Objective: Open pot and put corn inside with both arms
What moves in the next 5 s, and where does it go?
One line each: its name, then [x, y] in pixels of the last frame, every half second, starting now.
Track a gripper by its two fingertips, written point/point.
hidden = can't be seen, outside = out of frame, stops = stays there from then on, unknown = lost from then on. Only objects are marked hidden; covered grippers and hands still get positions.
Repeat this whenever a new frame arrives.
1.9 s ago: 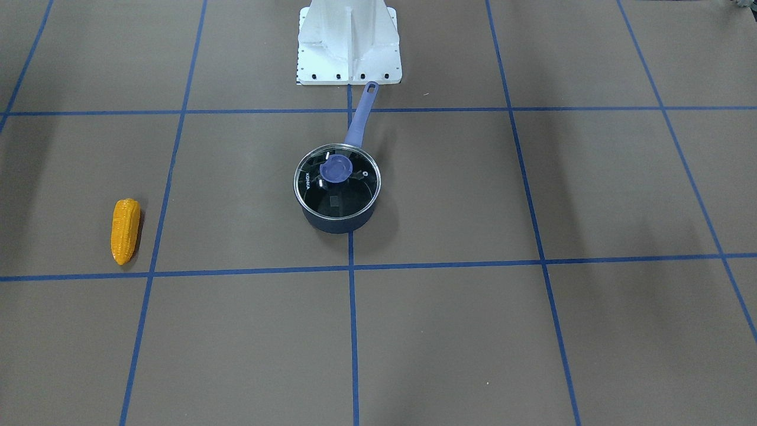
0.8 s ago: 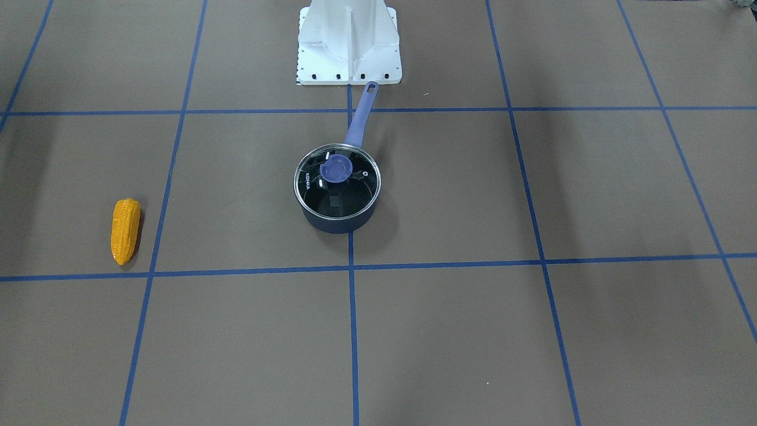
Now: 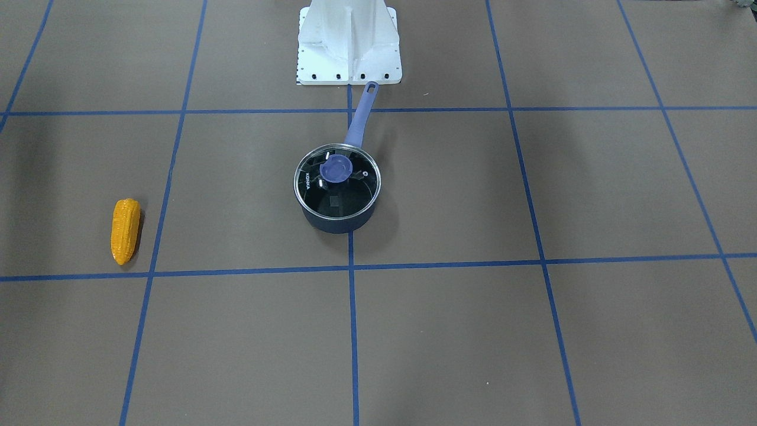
robot's left gripper: outside outside [658, 213]/[611, 191] [484, 207]/[436, 196] [384, 182]/[334, 178] [349, 184]/[300, 187] [355, 182]/[308, 185] [351, 176]/[306, 178] [356, 175]/[312, 177] [350, 176]/[318, 177] [344, 165]/[312, 164]

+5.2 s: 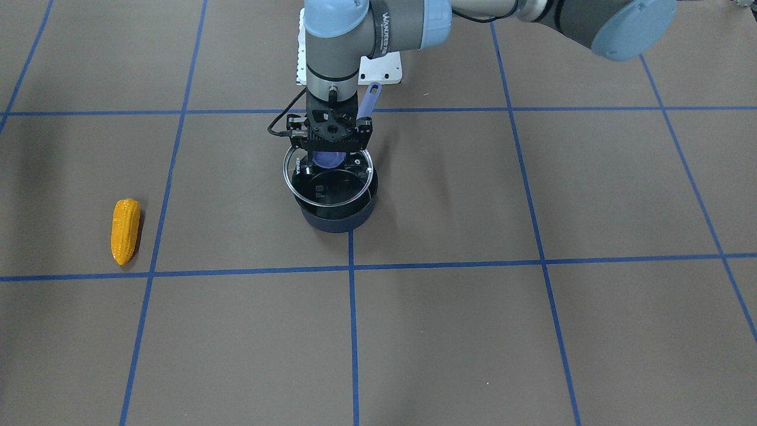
glass lid with blue knob: [328, 172] [395, 159] [474, 164] [541, 172] [562, 167] [583, 162] stops
robot's left gripper: [348, 158]/[315, 156] [403, 143]/[371, 138] [493, 167]/[462, 158] [569, 169]/[541, 158] [599, 159]/[574, 147] [605, 159]/[580, 147] [622, 162]/[585, 146] [703, 171]/[659, 157] outside outside outside
robot's right gripper: outside outside outside outside outside outside outside outside outside [42, 189]/outside [120, 215]/[71, 220]

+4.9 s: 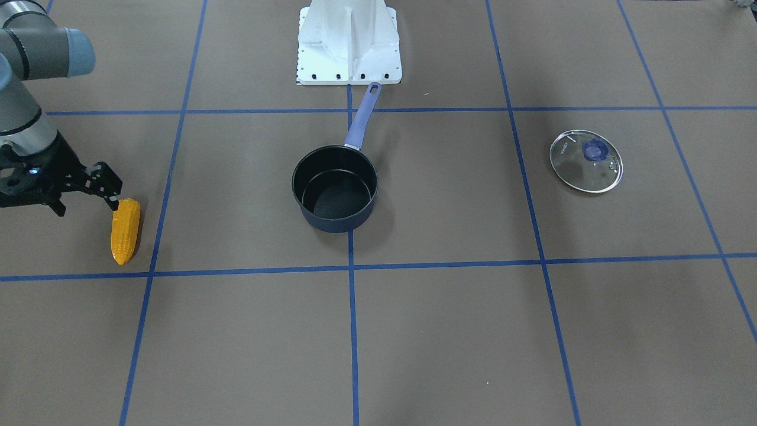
yellow corn cob: [125, 231] [125, 231] [125, 231] [125, 231] [168, 224] [227, 211] [297, 192] [316, 191] [332, 191] stops
robot's right gripper: [110, 208]/[60, 213] [142, 228]/[94, 233] [144, 230]/[101, 234] [144, 237]/[109, 241] [156, 232]/[137, 235] [235, 223]/[215, 226] [316, 197]/[297, 197] [334, 192]/[313, 191] [347, 190]/[303, 186] [287, 220]/[237, 218] [117, 250]/[54, 260]

